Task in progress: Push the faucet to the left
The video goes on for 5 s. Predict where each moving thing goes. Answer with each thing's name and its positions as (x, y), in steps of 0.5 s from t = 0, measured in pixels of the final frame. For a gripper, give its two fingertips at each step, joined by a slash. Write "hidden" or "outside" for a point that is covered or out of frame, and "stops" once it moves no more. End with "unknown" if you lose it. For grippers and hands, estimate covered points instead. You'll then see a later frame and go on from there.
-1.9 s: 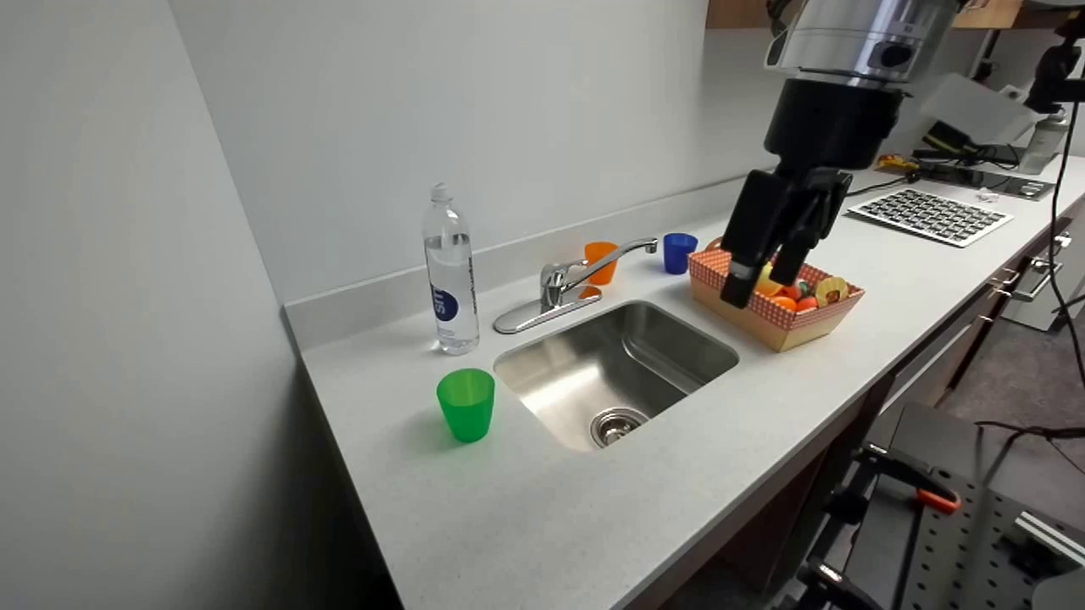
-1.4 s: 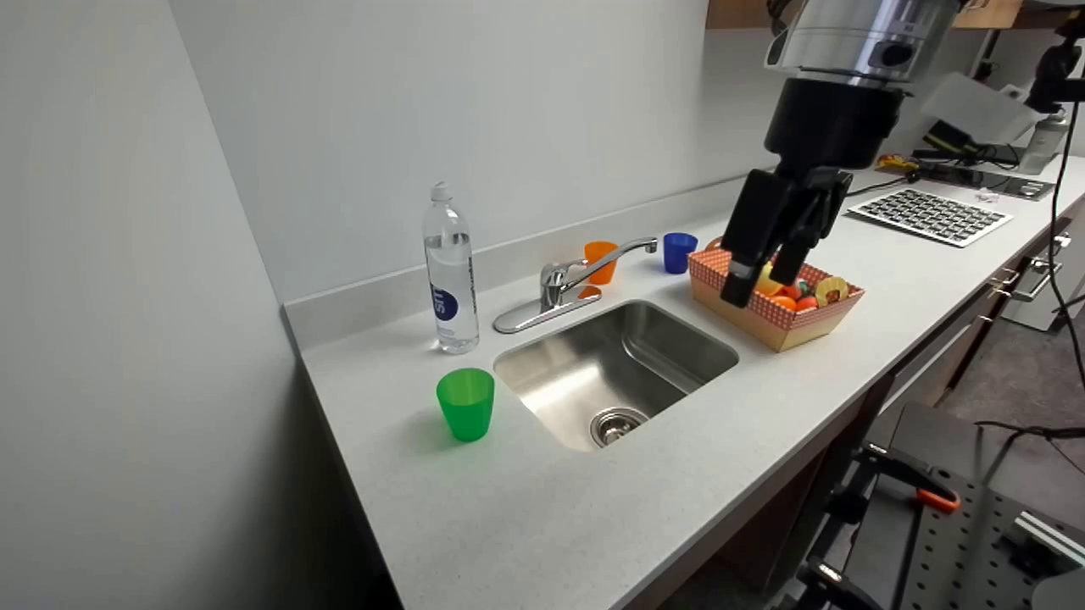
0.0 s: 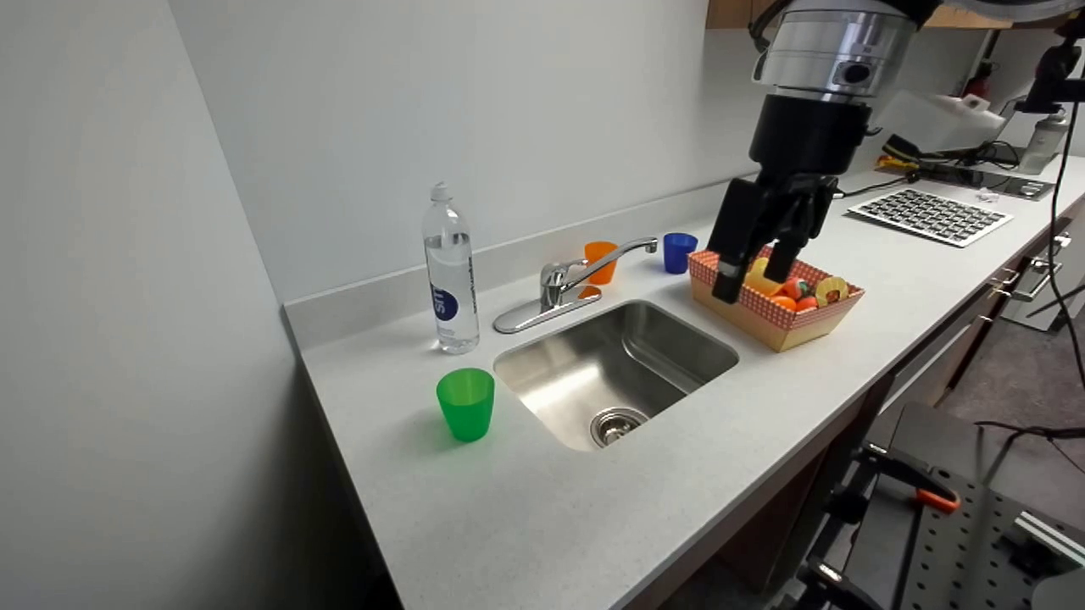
gripper: (772, 279)/(726, 298) (744, 254)/(694, 268) (714, 218)/(662, 227) (692, 188)/(639, 192) (690, 187)/(638, 190) (691, 189)/(638, 192) (680, 176)/(633, 180) (652, 159)/(610, 163) (631, 162)/(591, 167) (628, 160)/(589, 166) (614, 152)/(587, 164)

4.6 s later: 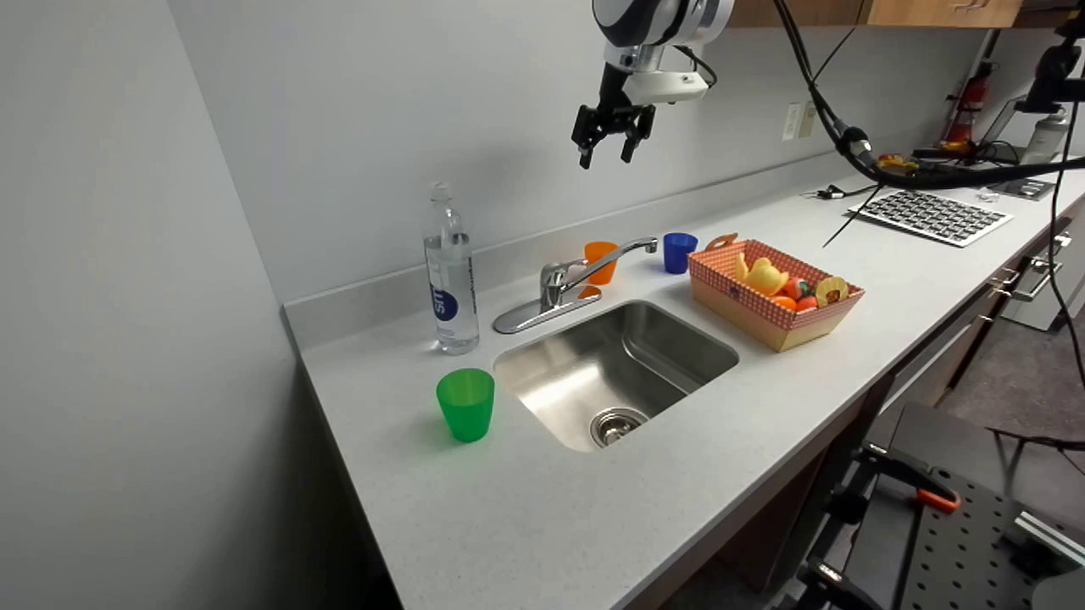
gripper: (624, 159)/(586, 166) (615, 152)/(592, 165) (637, 155)/(629, 173) (633, 179)/(621, 199) (623, 202)/(607, 223) (629, 206)/(617, 230) (639, 210)/(627, 236) (656, 213)/(640, 238) (659, 224)/(648, 237) (639, 230)/(638, 230) (643, 239)/(643, 239)

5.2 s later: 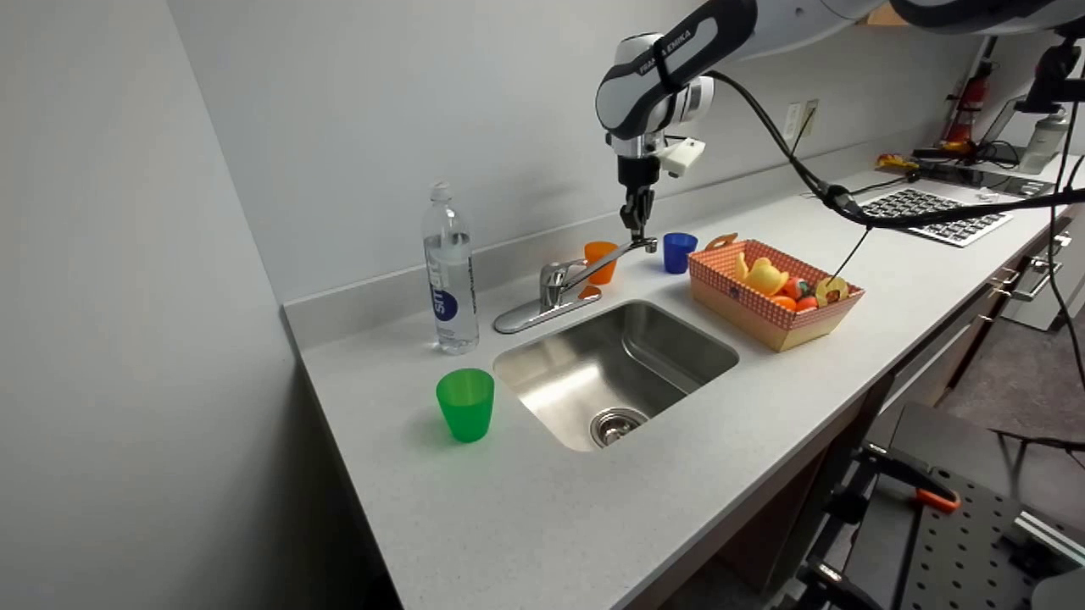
gripper: (639, 242)/(639, 242) (639, 243)/(639, 243) (642, 249)/(642, 249) (627, 245)/(627, 245) (619, 230)/(619, 230) (638, 228)/(638, 228) (642, 256)/(642, 256) (636, 259)/(636, 259) (645, 261)/(645, 261) (654, 265)/(654, 265) (652, 272)/(651, 272)

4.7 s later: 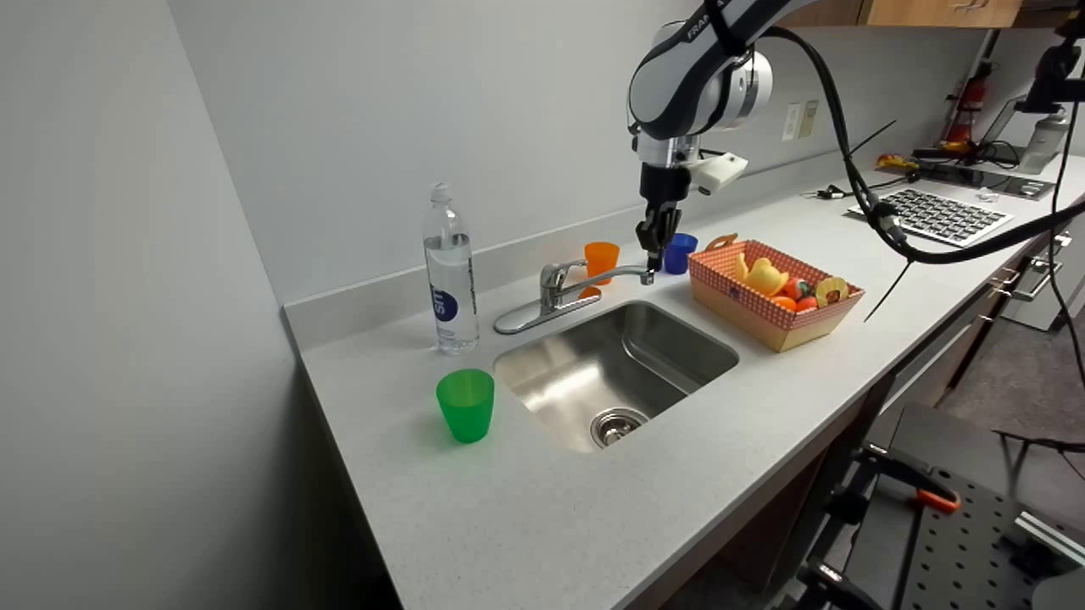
chrome faucet spout: (605, 276) (599, 280) (593, 283) (596, 283) (597, 283) (597, 283) (597, 283) (596, 283) (586, 286) (567, 289) (553, 291)
gripper: (655, 267)/(655, 267) (649, 275)/(648, 275) (636, 291)/(636, 292) (615, 301)/(615, 301) (605, 249)/(604, 249) (642, 250)/(642, 250) (638, 275)/(638, 275) (625, 283)/(625, 283) (613, 285)/(613, 285) (584, 289)/(584, 289) (561, 291)/(561, 292)

